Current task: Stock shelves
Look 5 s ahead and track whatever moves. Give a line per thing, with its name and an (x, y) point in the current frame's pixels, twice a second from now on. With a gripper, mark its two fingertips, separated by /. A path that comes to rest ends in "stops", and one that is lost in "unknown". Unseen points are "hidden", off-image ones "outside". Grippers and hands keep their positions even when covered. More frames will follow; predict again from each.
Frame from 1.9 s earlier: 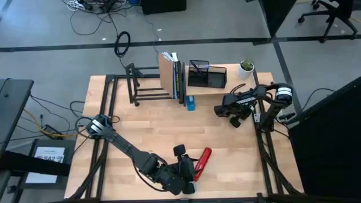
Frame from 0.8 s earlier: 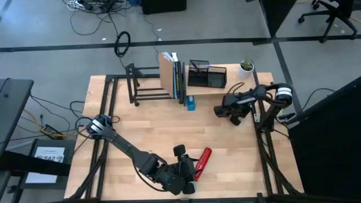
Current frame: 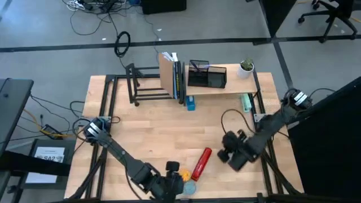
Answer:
yellow round container: (184, 175) (184, 175) (184, 175) hidden hidden hidden hidden hidden hidden (210, 125) (205, 115)
left gripper: (181, 176)/(181, 186) (181, 174)/(180, 183) (185, 170)/(183, 181) (188, 170)/(187, 179) (194, 152)/(193, 161) (203, 132)/(200, 140) (209, 123)/(204, 129) (213, 121)/(206, 129) (212, 124)/(205, 135) (197, 153)/(199, 167) (195, 155)/(197, 169)
right gripper: (223, 148)/(227, 154) (216, 158)/(218, 162) (216, 158)/(218, 162) (216, 158)/(218, 162) (221, 159)/(222, 162) (224, 159)/(225, 162) (224, 160)/(225, 163) (223, 161)/(223, 164) (221, 148)/(223, 152) (214, 129)/(217, 134) (207, 115)/(210, 119)

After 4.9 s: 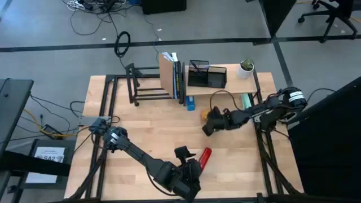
yellow round container: (206, 116) (204, 112) (203, 106) stops
blue-grey round container: hidden (191, 189) (191, 189) (191, 189) (191, 188) (195, 188) (195, 186) hidden hidden (200, 136) (200, 136)
left gripper: (196, 155)/(198, 169) (191, 158)/(193, 172) (187, 159)/(190, 174) (184, 173)/(187, 187) (189, 181)/(186, 194) (197, 183)/(190, 192) (197, 181)/(190, 191) (195, 165)/(188, 174) (196, 146)/(190, 154) (196, 141)/(189, 151) (188, 147)/(189, 161)
right gripper: (207, 116)/(210, 120) (206, 114)/(209, 117) (206, 108)/(208, 110) (206, 128)/(207, 131) (208, 152)/(209, 155) (210, 158)/(210, 160) (212, 160)/(212, 162) (212, 160)/(212, 162) (213, 160)/(213, 163) (209, 150)/(210, 155) (205, 132)/(203, 144)

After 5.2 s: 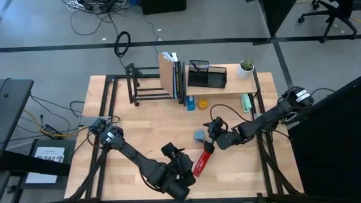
blue-grey round container: (200, 136) (199, 136) (208, 129) (221, 114) (214, 107) (215, 106) (216, 106) (215, 105) stops
left gripper: (185, 148)/(191, 162) (185, 148)/(191, 162) (185, 149)/(191, 162) (185, 151)/(192, 164) (186, 149)/(193, 164) (186, 150)/(194, 164) (186, 154)/(193, 168) (187, 161)/(194, 174) (188, 169)/(196, 180) (195, 164)/(202, 174) (201, 159)/(208, 168)
right gripper: (203, 125)/(199, 140) (201, 130)/(197, 142) (209, 124)/(207, 135) (221, 110)/(222, 120) (213, 103)/(217, 112) (217, 102)/(219, 112) (218, 105)/(220, 113) (218, 113)/(218, 119) (218, 123)/(214, 129) (225, 131)/(223, 137) (232, 139)/(232, 146)

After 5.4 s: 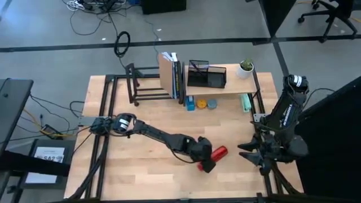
red stapler: (213, 158) (226, 124) (228, 119) (228, 122) (227, 124) (227, 124) (228, 124) (229, 124) (230, 124) (230, 123) (236, 111)
left gripper: (206, 156)/(213, 164) (219, 123)/(226, 129) (222, 120)/(230, 125) (226, 120)/(235, 127) (230, 135)/(234, 142) (214, 135)/(216, 144) (207, 134)/(208, 144) (211, 131)/(212, 141) (215, 128)/(217, 137) (208, 143)/(209, 150) (206, 147)/(206, 154)
right gripper: (237, 146)/(239, 153) (243, 148)/(243, 157) (243, 148)/(243, 157) (241, 154)/(242, 163) (241, 159)/(241, 168) (237, 144)/(241, 150) (234, 131)/(240, 136) (233, 124)/(238, 129) (232, 117)/(237, 122) (226, 127)/(233, 131) (232, 118)/(240, 118)

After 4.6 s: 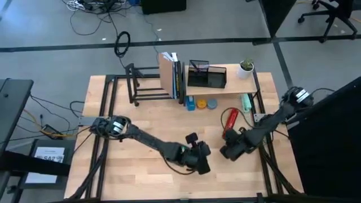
red stapler: (230, 123) (237, 108) (236, 106) (235, 104) stops
left gripper: (206, 147)/(206, 153) (206, 147)/(206, 154) (206, 147)/(207, 154) (207, 148)/(207, 154) (204, 147)/(205, 154) (196, 145)/(198, 152) (189, 143)/(192, 151) (176, 112)/(180, 118) (171, 86)/(178, 89) (171, 78)/(180, 80) (171, 81)/(179, 82)
right gripper: (225, 130)/(232, 133) (234, 115)/(241, 114) (232, 114)/(240, 113) (230, 112)/(239, 112) (228, 120)/(236, 119) (225, 139)/(229, 140) (221, 159)/(222, 161) (220, 163)/(220, 165) stops

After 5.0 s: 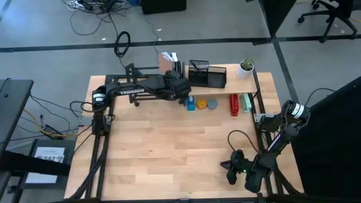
book with waterfall cover: (174, 77) (174, 77) (175, 74) (177, 67) (178, 60) (191, 92) (183, 131) (168, 148) (164, 148) stops
left gripper: (171, 81)/(179, 82) (173, 83)/(178, 83) (174, 82)/(177, 82) (174, 76)/(177, 77) (174, 70)/(177, 71) (178, 104)/(180, 106) (171, 145)/(172, 147) (160, 161)/(160, 163) (157, 159)/(157, 162) (153, 160)/(153, 163) (148, 160)/(148, 162)

